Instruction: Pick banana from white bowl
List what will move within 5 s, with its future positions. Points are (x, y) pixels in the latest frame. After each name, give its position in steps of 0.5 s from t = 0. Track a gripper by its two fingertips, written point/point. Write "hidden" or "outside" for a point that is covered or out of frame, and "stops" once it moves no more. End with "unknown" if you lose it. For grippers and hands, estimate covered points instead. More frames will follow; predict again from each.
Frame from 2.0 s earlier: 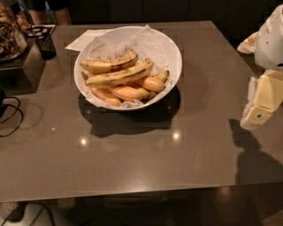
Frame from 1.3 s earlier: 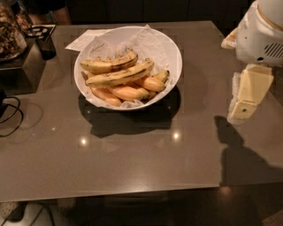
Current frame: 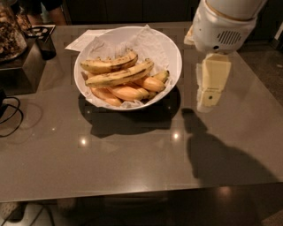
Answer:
robot gripper: (204, 109)/(187, 41) (193, 104)/(175, 40) (184, 101)/(164, 38) (171, 97)/(150, 37) (163, 94)/(145, 42) (157, 91)/(141, 45) (153, 87)/(138, 46) (149, 86)/(136, 52) (146, 86)/(134, 55) (143, 86)/(131, 58) (141, 87)/(130, 62)

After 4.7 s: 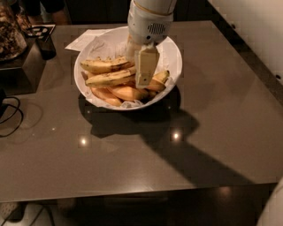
robot gripper: (141, 87)/(130, 60) (141, 87)/(131, 63) (141, 87)/(131, 65) (141, 88)/(130, 66) (143, 86)/(132, 65) (146, 85)/(135, 64) (148, 85)/(137, 64) (147, 85)/(137, 65) (147, 85)/(137, 64) (147, 84)/(137, 65) (146, 82)/(138, 65)

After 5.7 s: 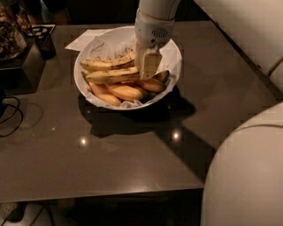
long brown-streaked banana: (121, 75) (121, 75) (121, 75) (122, 75) (123, 76) (121, 73) (121, 70) (120, 71) (118, 70) (116, 68) (115, 67)
robot gripper: (145, 79)/(140, 66) (146, 79)/(140, 66) (145, 79)/(140, 66) (145, 78)/(140, 65) (145, 78)/(138, 64) (142, 75)/(135, 60) (140, 71)/(134, 56) (138, 72)/(132, 56) (135, 72)/(129, 55) (131, 70)/(126, 52) (130, 70)/(125, 51)

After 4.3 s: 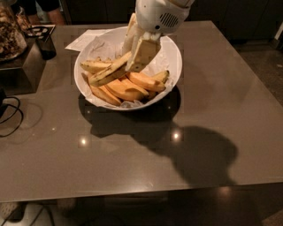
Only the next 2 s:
long brown-streaked banana: (116, 69) (115, 68) (115, 67) (109, 63) (109, 64)
robot gripper: (132, 71)/(126, 53) (130, 70)/(125, 51) (129, 69)/(124, 50) (124, 68)/(120, 47) (123, 69)/(119, 47)

